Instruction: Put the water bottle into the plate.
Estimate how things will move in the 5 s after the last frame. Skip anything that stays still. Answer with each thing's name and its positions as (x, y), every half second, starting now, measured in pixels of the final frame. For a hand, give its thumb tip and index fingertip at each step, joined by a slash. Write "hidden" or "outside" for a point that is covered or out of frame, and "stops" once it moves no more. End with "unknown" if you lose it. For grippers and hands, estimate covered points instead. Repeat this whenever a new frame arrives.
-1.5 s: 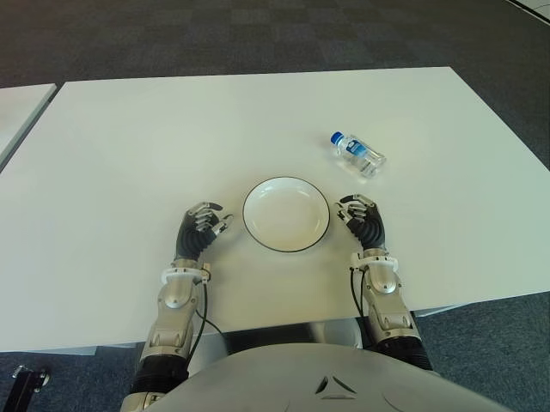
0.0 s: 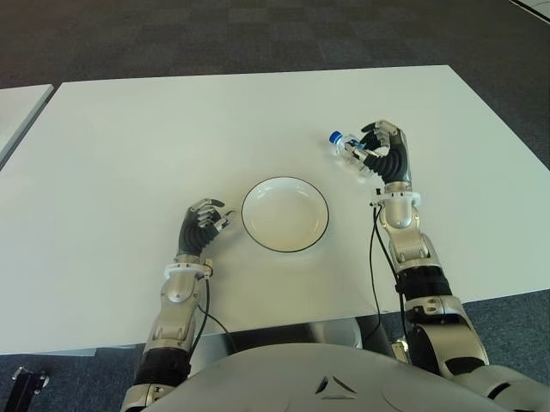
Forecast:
clear water bottle with blue cap: (359, 155) (359, 155) (359, 155) (358, 155) (358, 157) (361, 167) (364, 170) (366, 171) (367, 169) (367, 169) (361, 166)
left robot hand: (234, 212)/(224, 205) (234, 211)/(225, 205) (234, 210)/(225, 204) (232, 211)/(223, 205) (230, 212)/(220, 206) (227, 211)/(217, 207) (223, 213)/(213, 208) (222, 213)/(211, 209) stops
right robot hand: (345, 144)/(362, 130) (342, 136)/(363, 114) (338, 129)/(364, 98) (338, 149)/(359, 119) (338, 169)/(354, 139) (340, 183)/(356, 150) (342, 187)/(359, 153) (344, 186)/(362, 154) (346, 182)/(366, 152) (345, 180)/(368, 153) (338, 172)/(361, 151)

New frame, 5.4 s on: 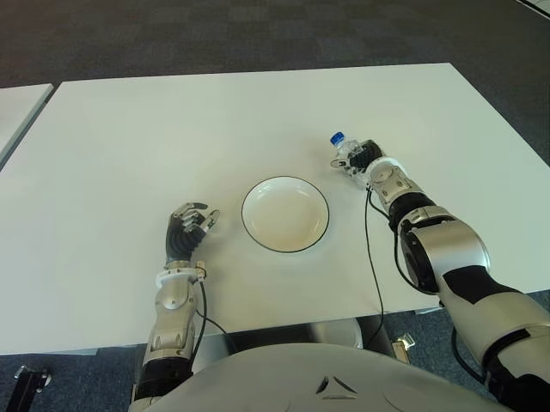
clear water bottle with blue cap: (354, 161) (347, 140) (315, 122) (303, 151) (291, 180) (287, 193) (288, 199) (287, 203) stops
right robot hand: (331, 163)/(353, 148) (321, 147)/(342, 123) (293, 136)/(311, 98) (288, 172)/(293, 131) (283, 208)/(275, 163) (283, 223)/(269, 178) (284, 228)/(270, 185) (286, 232)/(269, 190) (282, 231)/(264, 190) (278, 231)/(259, 190) (274, 231)/(253, 190)

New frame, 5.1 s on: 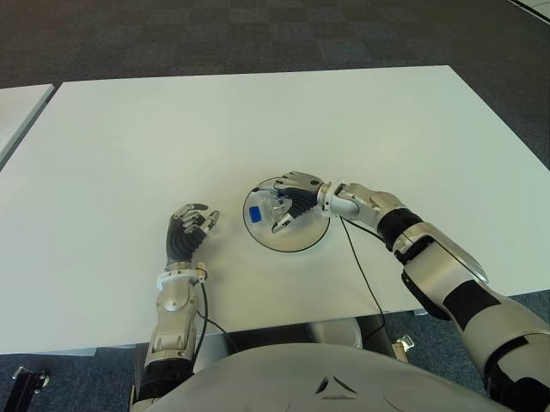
right robot hand: (273, 231)/(253, 190) (274, 231)/(253, 188) (275, 228)/(253, 184) (274, 224)/(252, 179) (274, 222)/(252, 175) (275, 217)/(253, 166) (276, 205)/(262, 151) (286, 194)/(287, 139) (302, 191)/(317, 139) (316, 202)/(336, 160) (328, 201)/(340, 177)

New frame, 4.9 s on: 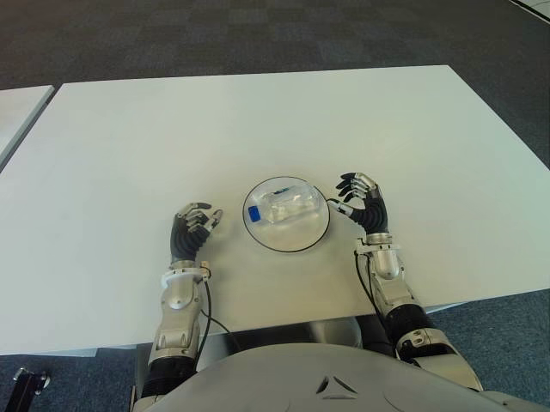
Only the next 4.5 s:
right robot hand: (327, 201)/(340, 177) (329, 202)/(340, 180) (332, 200)/(344, 179) (335, 199)/(348, 179) (337, 198)/(350, 185) (336, 198)/(347, 191) (337, 198)/(346, 192) (337, 196)/(346, 191) (338, 196)/(347, 191) (344, 194)/(352, 191)

